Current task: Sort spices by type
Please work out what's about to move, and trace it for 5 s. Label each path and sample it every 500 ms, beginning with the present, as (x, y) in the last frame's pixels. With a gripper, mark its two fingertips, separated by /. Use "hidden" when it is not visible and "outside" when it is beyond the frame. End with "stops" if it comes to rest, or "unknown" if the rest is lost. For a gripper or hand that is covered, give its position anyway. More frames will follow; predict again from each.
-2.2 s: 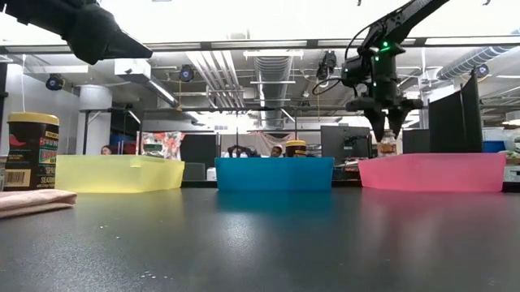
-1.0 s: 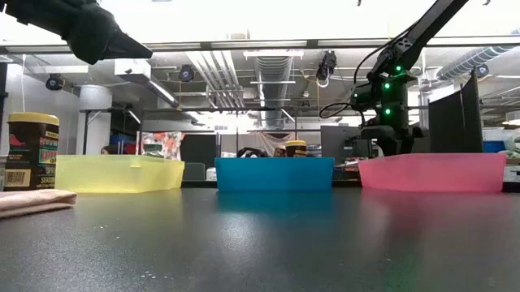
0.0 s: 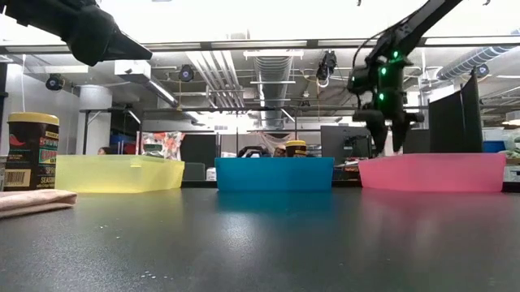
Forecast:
left gripper: (150, 58)/(152, 54) (155, 48)/(159, 35) (154, 39)/(158, 23) (144, 30)/(148, 23) (101, 34)/(106, 32) (50, 52)/(57, 51) (31, 71)/(38, 70) (19, 72)/(41, 79) (16, 84)/(52, 88) (19, 95)/(53, 98) (22, 106)/(50, 108)
right gripper: (379, 153)/(396, 152) (357, 89)/(365, 96) (348, 54)/(351, 65) (360, 63)/(363, 69) (364, 70)/(368, 75) (364, 73)/(368, 78) (363, 73)/(367, 78) (364, 75)/(367, 80) stops

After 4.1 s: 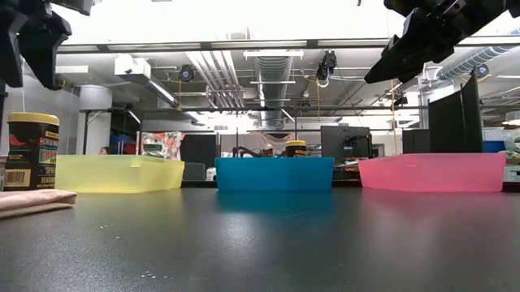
black seasoning canister with yellow lid: (32, 154) (32, 154) (32, 154) (32, 154) (32, 154) (29, 153) (63, 107) (164, 56) (211, 64) (241, 91) (252, 117)
left gripper: (16, 87)/(55, 90) (19, 97)/(52, 100) (22, 108)/(49, 110) (25, 118)/(46, 120) (26, 140)/(47, 135) (28, 145)/(44, 140) (62, 92)/(75, 86) (159, 39)/(168, 41) (209, 51)/(209, 53) (243, 80)/(237, 82) (255, 109)/(248, 109)
right gripper: (364, 79)/(367, 83) (364, 79)/(367, 83) (363, 79)/(367, 83) (363, 79)/(366, 83) (362, 79)/(366, 84) (362, 80)/(366, 84) (362, 80)/(366, 84) (373, 82)/(377, 86) (385, 91)/(390, 95) (392, 101)/(397, 105) (397, 109)/(402, 113)

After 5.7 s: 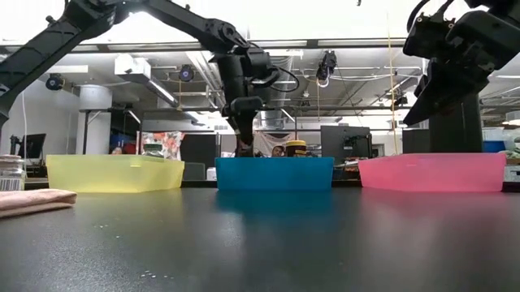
black seasoning canister with yellow lid: (245, 151) (243, 153) (242, 155) (241, 157) (240, 160) stops
left gripper: (248, 144)/(242, 143) (246, 148)/(240, 146) (245, 151)/(239, 148) (244, 153)/(239, 151) (243, 157)/(238, 154) (242, 149)/(238, 146) (243, 132)/(238, 130) (243, 115)/(239, 114) (220, 93)/(220, 89) (197, 71)/(200, 64) (147, 85)/(151, 80)
right gripper: (403, 122)/(408, 126) (402, 122)/(407, 126) (402, 122)/(407, 126) (402, 122)/(407, 126) (402, 122)/(407, 127) (402, 122)/(407, 127) (402, 122)/(407, 127) (402, 122)/(407, 127) (389, 103)/(393, 107) (375, 83)/(378, 87) (364, 53)/(367, 58)

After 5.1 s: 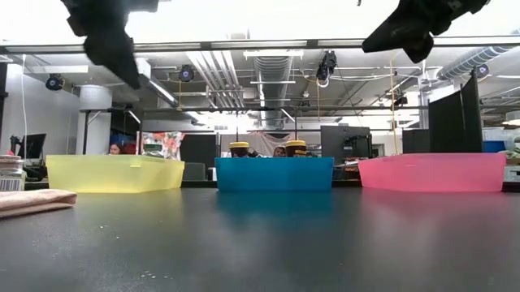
clear jar of brown spice with barcode: (7, 178) (7, 178) (7, 178) (7, 178) (9, 178) (11, 178) (55, 153) (136, 102) (230, 35) (261, 50) (292, 57)
left gripper: (136, 89)/(140, 85) (74, 108)/(78, 105) (40, 119)/(45, 117) (22, 141)/(28, 142) (16, 161)/(22, 161) (17, 176)/(22, 172) (58, 154)/(64, 148) (136, 96)/(142, 94) (229, 24)/(226, 33) (264, 39)/(257, 47) (296, 46)/(287, 54)
right gripper: (362, 46)/(365, 52) (388, 65)/(393, 70) (381, 82)/(386, 87) (376, 93)/(381, 98) (374, 95)/(379, 99) (374, 97)/(379, 101) (371, 99)/(375, 103) (359, 94)/(364, 99) (333, 68)/(337, 73) (326, 53)/(330, 61) (318, 45)/(314, 62)

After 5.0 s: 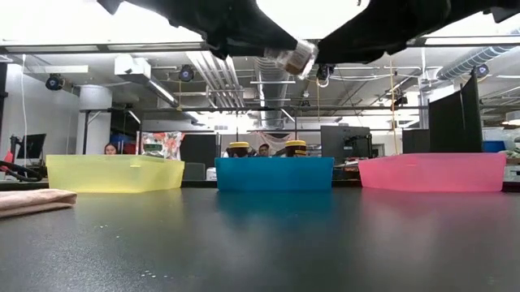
clear jar of brown spice with barcode: (292, 57) (298, 59) (297, 60) (298, 62) (300, 43) (303, 20) (305, 1) hidden (296, 5) (287, 26) (278, 47)
left gripper: (296, 46)/(287, 54) (303, 48)/(292, 55) (303, 49)/(292, 56) (303, 51)/(286, 63) (296, 36)/(281, 47) (287, 17)/(277, 24) (284, 2)/(276, 6) (298, 0)/(289, 2) (293, 5)/(285, 7) (290, 28)/(282, 27) (287, 51)/(279, 48)
right gripper: (318, 45)/(314, 62) (303, 67)/(316, 60) (301, 72)/(313, 61) (303, 74)/(312, 64) (303, 52)/(312, 44) (303, 24)/(313, 20) (302, 1)/(312, 0) (294, 0)/(305, 0) (283, 2)/(295, 5) (274, 12)/(289, 18) (265, 22)/(284, 31)

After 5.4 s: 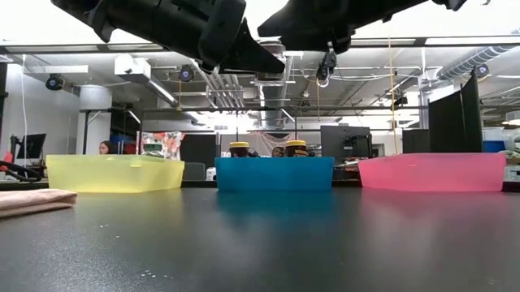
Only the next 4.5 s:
clear jar of brown spice with barcode: (271, 63) (280, 69) (290, 74) (320, 88) (381, 115) (411, 144) (416, 158) (416, 166) hidden hidden
left gripper: (284, 69)/(276, 65) (284, 70)/(273, 69) (284, 71)/(271, 73) (282, 69)/(267, 73) (279, 62)/(263, 67) (272, 65)/(266, 67) stops
right gripper: (258, 30)/(279, 41) (266, 43)/(285, 50) (274, 57)/(289, 59) (305, 77)/(320, 76) (368, 107)/(388, 106) (397, 134)/(422, 131) (401, 145)/(427, 144) (400, 152)/(428, 153) (403, 157)/(435, 158) (408, 163)/(446, 163)

